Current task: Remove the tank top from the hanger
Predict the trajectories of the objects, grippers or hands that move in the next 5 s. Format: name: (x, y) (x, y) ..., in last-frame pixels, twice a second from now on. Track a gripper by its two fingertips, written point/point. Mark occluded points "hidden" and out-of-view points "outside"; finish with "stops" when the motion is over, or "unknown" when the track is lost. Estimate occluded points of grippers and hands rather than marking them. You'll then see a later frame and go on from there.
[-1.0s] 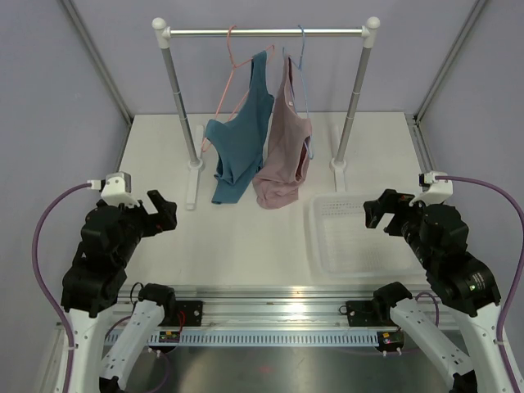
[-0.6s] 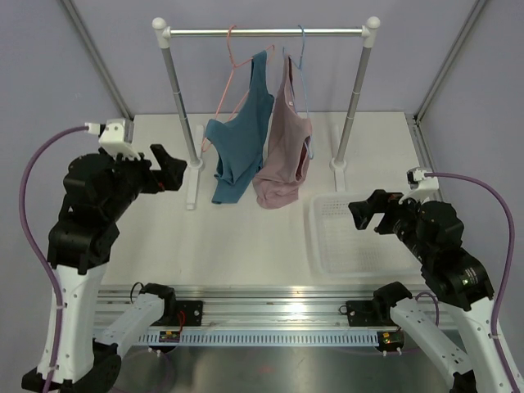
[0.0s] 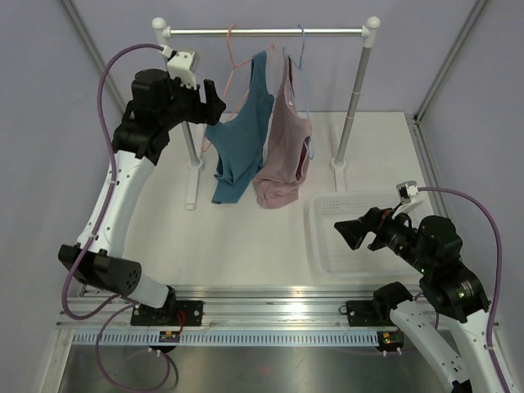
blue tank top: (242, 138) (242, 137) (240, 136) (225, 142) (208, 191) (205, 236) (205, 234) (206, 232) (208, 230) (216, 223) (241, 233)
pink hanger: (237, 86) (237, 86) (234, 84) (213, 92) (195, 155) (200, 213) (199, 212) (196, 199) (189, 170) (198, 119) (180, 135)
robot's left gripper: (201, 99)/(224, 104) (235, 93)/(238, 94) (228, 84)/(228, 84) (205, 87)/(205, 87) (181, 181)/(182, 181) (194, 220)/(194, 220) (192, 220)/(192, 220) (190, 224)/(190, 224) (184, 213)/(184, 213) (191, 141)/(191, 141) (172, 147)/(172, 147)
robot's right gripper: (336, 223)/(359, 218) (336, 227)/(359, 222) (336, 228)/(359, 222) (339, 217)/(363, 211) (301, 185)/(310, 174) (222, 201)/(238, 190) (225, 191)/(225, 191) (250, 166)/(250, 166) (249, 161)/(249, 161) (241, 174)/(241, 174) (243, 219)/(243, 219)

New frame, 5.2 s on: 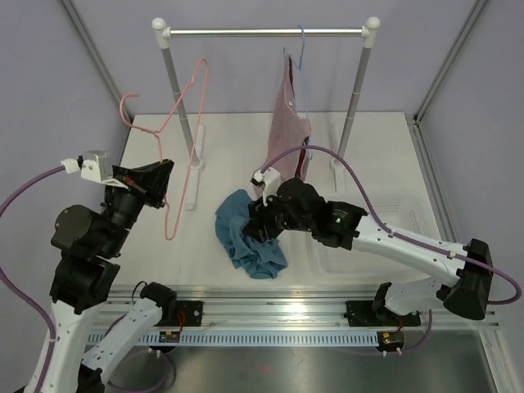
blue tank top: (249, 237) (250, 237) (250, 238) (250, 238) (250, 238) (250, 239) (258, 233) (300, 228) (342, 233) (350, 240) (351, 238)
pink hanger: (174, 140) (194, 116) (213, 81) (220, 88) (220, 89) (221, 88) (221, 90) (220, 90) (220, 87) (220, 88) (222, 91)
robot's left gripper: (171, 159)/(171, 159) (194, 121)/(194, 121) (212, 82)/(212, 82) (203, 94)/(225, 93) (161, 148)/(195, 144) (160, 205)/(190, 204) (146, 207)/(177, 202) (142, 208)/(173, 202) (141, 208)/(172, 201) (137, 209)/(168, 200) (120, 212)/(154, 201)
robot's right gripper: (244, 230)/(254, 221) (251, 230)/(274, 213) (251, 233)/(273, 217) (247, 246)/(268, 231) (237, 250)/(260, 234) (244, 248)/(247, 246) (246, 226)/(249, 225) (297, 207)/(300, 205) (352, 200)/(356, 200) (346, 207)/(378, 213) (355, 193)/(391, 196)

